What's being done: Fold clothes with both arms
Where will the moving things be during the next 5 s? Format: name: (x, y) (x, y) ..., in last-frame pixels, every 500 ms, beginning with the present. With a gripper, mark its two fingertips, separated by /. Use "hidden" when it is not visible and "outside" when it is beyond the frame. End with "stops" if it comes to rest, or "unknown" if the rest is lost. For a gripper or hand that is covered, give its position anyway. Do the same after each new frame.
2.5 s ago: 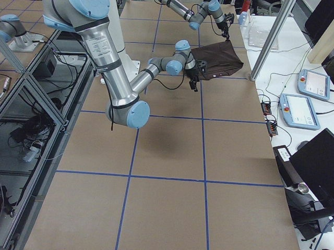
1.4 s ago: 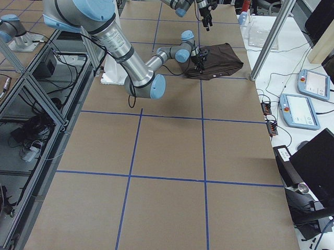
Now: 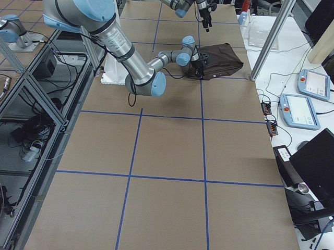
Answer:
dark brown shirt: (213, 62) (213, 62) (209, 66) (204, 70) (195, 77) (190, 80) (188, 81) stops
robot's left gripper: (210, 28)/(208, 32) (210, 28)/(208, 33) (210, 28)/(208, 33) (210, 29)/(207, 34) (206, 34)/(203, 38) (198, 39)/(196, 42) (193, 39)/(191, 42) (189, 41)/(188, 44) stops
robot's right gripper: (203, 76)/(202, 79) (202, 76)/(201, 79) (202, 77)/(202, 77) (193, 82)/(192, 82) (175, 89)/(175, 89) (166, 93)/(166, 94) (163, 84)/(162, 90) (157, 79)/(158, 86) (157, 81)/(159, 84) (156, 83)/(157, 85) (158, 83)/(159, 83)

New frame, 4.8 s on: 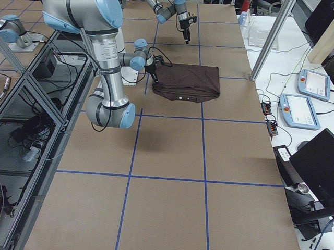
robot's left gripper: (189, 41)/(187, 44) (189, 41)/(187, 44) (189, 42)/(187, 44) (189, 42)/(187, 44) (186, 43)/(184, 46) (171, 52)/(172, 54) (162, 60)/(163, 61) (159, 61)/(160, 62) stops
robot's right gripper: (157, 84)/(157, 84) (159, 85)/(159, 85) (154, 88)/(154, 88) (153, 85)/(152, 88) (157, 72)/(156, 82) (159, 77)/(158, 89) stops

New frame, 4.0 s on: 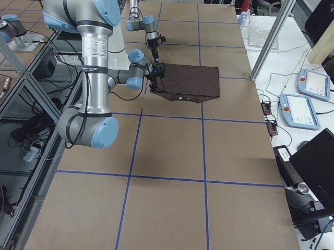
robot's right gripper: (160, 77)/(159, 89) (160, 77)/(159, 89) (160, 77)/(159, 89) (160, 78)/(159, 89) (163, 81)/(160, 91) (163, 80)/(158, 88) (160, 83)/(155, 90) (159, 87)/(155, 92) stops

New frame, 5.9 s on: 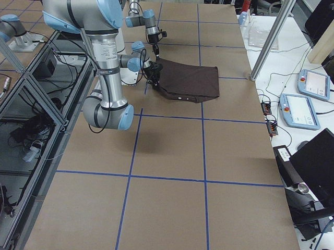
dark brown shirt: (186, 81) (176, 72) (174, 72) (174, 73) (175, 74) (176, 74) stops
robot's left gripper: (158, 60)/(158, 60) (152, 42)/(152, 42) (150, 38)/(150, 38) (158, 42)/(158, 42) (167, 45)/(167, 45) (177, 49)/(177, 50) (183, 51)/(183, 51) (186, 53)/(186, 54) (186, 53)/(186, 55) (187, 47)/(186, 52) (187, 46)/(186, 51)
robot's right gripper: (158, 87)/(158, 88) (154, 71)/(154, 71) (148, 69)/(147, 69) (159, 70)/(159, 71) (170, 73)/(169, 73) (175, 79)/(175, 79) (180, 79)/(180, 80) (184, 81)/(183, 81) (186, 79)/(183, 85) (182, 71)/(178, 80) (175, 73)/(174, 81)

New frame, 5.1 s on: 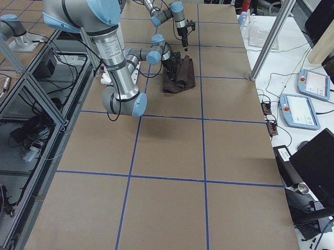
robot's left gripper: (187, 46)/(186, 51) (187, 46)/(186, 51) (187, 46)/(186, 51) (187, 46)/(186, 51) (186, 46)/(186, 51) (180, 51)/(179, 56) (172, 57)/(171, 63) (175, 59)/(174, 65) (184, 59)/(184, 65) (197, 55)/(198, 62) (200, 48)/(200, 55)
robot's right gripper: (174, 74)/(174, 81) (172, 76)/(173, 83) (176, 78)/(177, 85) (188, 82)/(188, 88) (208, 84)/(208, 91) (211, 81)/(211, 89) (209, 82)/(209, 90) (208, 82)/(208, 90) (208, 82)/(208, 90) (206, 79)/(206, 87) (196, 71)/(196, 80)

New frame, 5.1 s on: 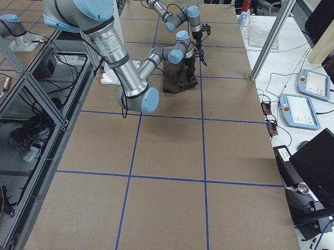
robot's left gripper: (200, 48)/(200, 54) (200, 47)/(199, 53) (200, 47)/(199, 53) (199, 47)/(199, 53) (199, 47)/(199, 53) (199, 47)/(199, 53) (198, 46)/(198, 52) (191, 53)/(192, 58) (186, 57)/(187, 61) (180, 61)/(180, 66) (179, 62)/(179, 67)
robot's right gripper: (194, 71)/(194, 79) (183, 73)/(183, 80) (175, 73)/(176, 80) (176, 76)/(176, 82) (181, 79)/(182, 85) (195, 83)/(197, 89) (202, 80)/(204, 88) stops

